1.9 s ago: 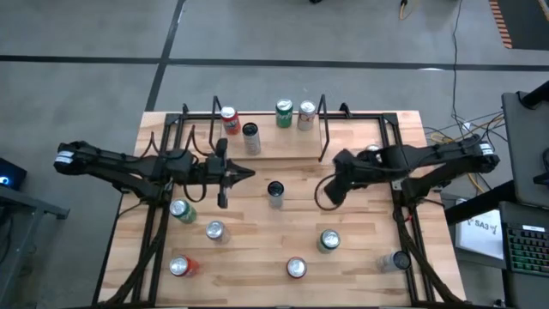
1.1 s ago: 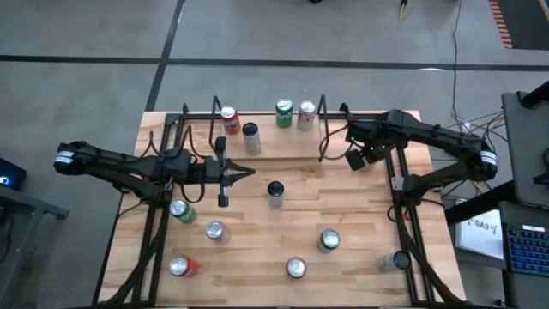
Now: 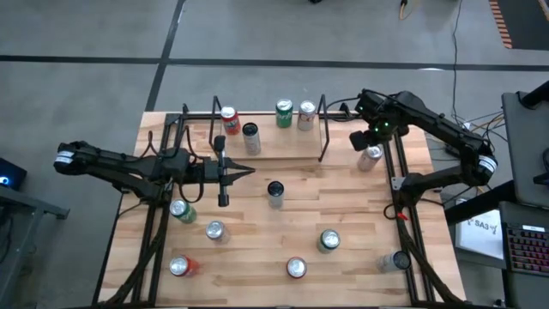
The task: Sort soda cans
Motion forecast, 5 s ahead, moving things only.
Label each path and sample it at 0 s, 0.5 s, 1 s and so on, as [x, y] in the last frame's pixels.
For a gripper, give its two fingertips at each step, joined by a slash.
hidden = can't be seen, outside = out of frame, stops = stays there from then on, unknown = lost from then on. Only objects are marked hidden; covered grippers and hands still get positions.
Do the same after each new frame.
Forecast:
silver Diet Coke can: [369, 159] [369, 159] [369, 159] [369, 159] [369, 159] [367, 159] [364, 158] [354, 159] [337, 164] [325, 162] [316, 154]
robot's right gripper: [370, 144]/[371, 143] [363, 148]/[379, 142] [359, 152]/[378, 145] [361, 155]/[380, 149] [359, 158]/[378, 153] [361, 158]/[376, 154] [361, 153]/[376, 148] [347, 162]/[361, 155] [331, 173]/[342, 160] [320, 176]/[324, 160] [308, 169]/[311, 153]

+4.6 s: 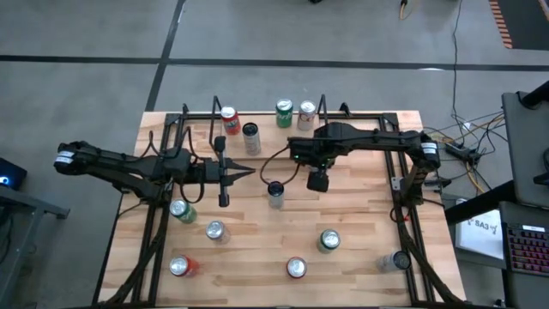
silver Diet Coke can: [323, 161] [315, 152] [311, 148] [308, 143] [306, 140] stops
robot's left gripper: [256, 170]/[256, 170] [256, 170]/[256, 170] [256, 170]/[256, 170] [256, 170]/[256, 170] [256, 170]/[256, 170] [256, 170]/[256, 170] [256, 170]/[256, 170] [256, 170]/[256, 170] [256, 170]/[256, 170] [256, 170]/[256, 170] [273, 176]/[273, 176]
robot's right gripper: [317, 176]/[320, 160] [306, 166]/[309, 150] [307, 156]/[310, 141] [306, 151]/[308, 136] [305, 148]/[308, 134] [304, 147]/[307, 132] [304, 148]/[307, 133] [304, 148]/[307, 132] [302, 142]/[306, 124] [303, 134]/[308, 115] [309, 145]/[312, 128]

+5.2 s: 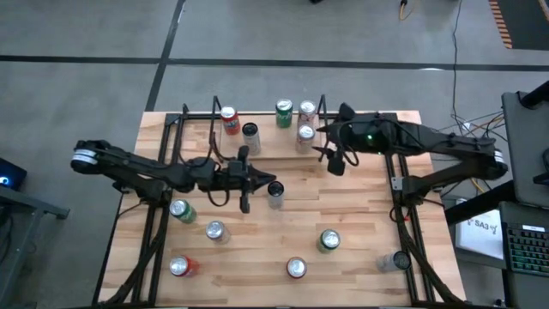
robot's right gripper: [312, 147]/[316, 132] [307, 150]/[311, 139] [305, 144]/[306, 140] [307, 142]/[307, 141] [303, 137]/[303, 137] [303, 137]/[303, 137] [304, 137]/[304, 137] [299, 143]/[299, 143] [307, 140]/[307, 140] [308, 136]/[308, 136] [301, 130]/[301, 130]

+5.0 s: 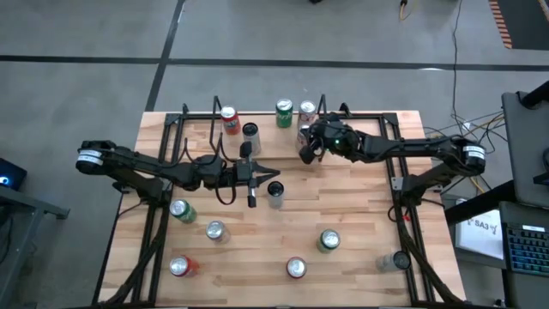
robot's right gripper: [301, 130]/[301, 130] [301, 134]/[301, 134] [303, 135]/[303, 135] [308, 143]/[308, 143] [312, 139]/[312, 139] [312, 133]/[312, 133] [307, 130]/[307, 130] [304, 135]/[304, 135] [305, 137]/[305, 137] [308, 139]/[308, 139] [309, 140]/[309, 140]

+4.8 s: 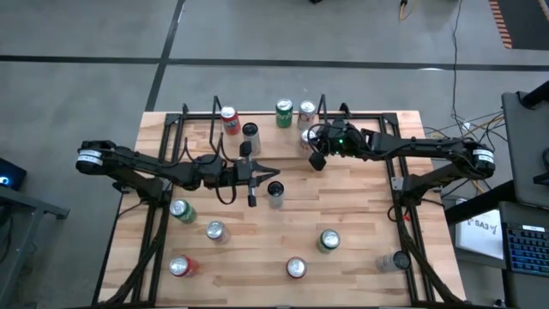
robot's left gripper: [280, 171]/[280, 171] [280, 171]/[280, 171] [280, 171]/[280, 171] [280, 171]/[280, 171] [280, 171]/[280, 171] [281, 171]/[281, 171] [301, 159]/[301, 159] [313, 140]/[313, 140] [309, 132]/[309, 132] stops
robot's right gripper: [309, 141]/[309, 141] [310, 137]/[310, 137] [305, 146]/[305, 146] [308, 138]/[308, 137] [309, 137]/[309, 137] [311, 135]/[311, 135] [326, 139]/[326, 138] [327, 144]/[327, 144] stops

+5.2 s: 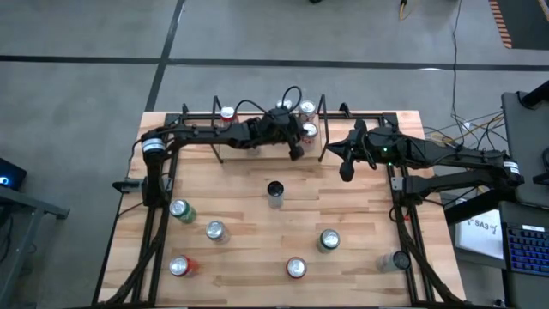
robot's left gripper: [307, 132]/[307, 132] [304, 129]/[304, 129] [305, 127]/[305, 127] [310, 132]/[310, 132] [307, 126]/[307, 126] [305, 121]/[305, 121] [299, 125]/[299, 125] [294, 136]/[294, 136] [291, 140]/[291, 140] stops
robot's right gripper: [326, 147]/[326, 147] [326, 146]/[326, 146] [326, 146]/[326, 146] [325, 147]/[326, 147] [325, 147]/[326, 147] [316, 140]/[317, 139] [310, 138]/[310, 138] [312, 138]/[312, 138] [312, 135]/[312, 135] [314, 132]/[314, 132] [304, 123]/[304, 123]

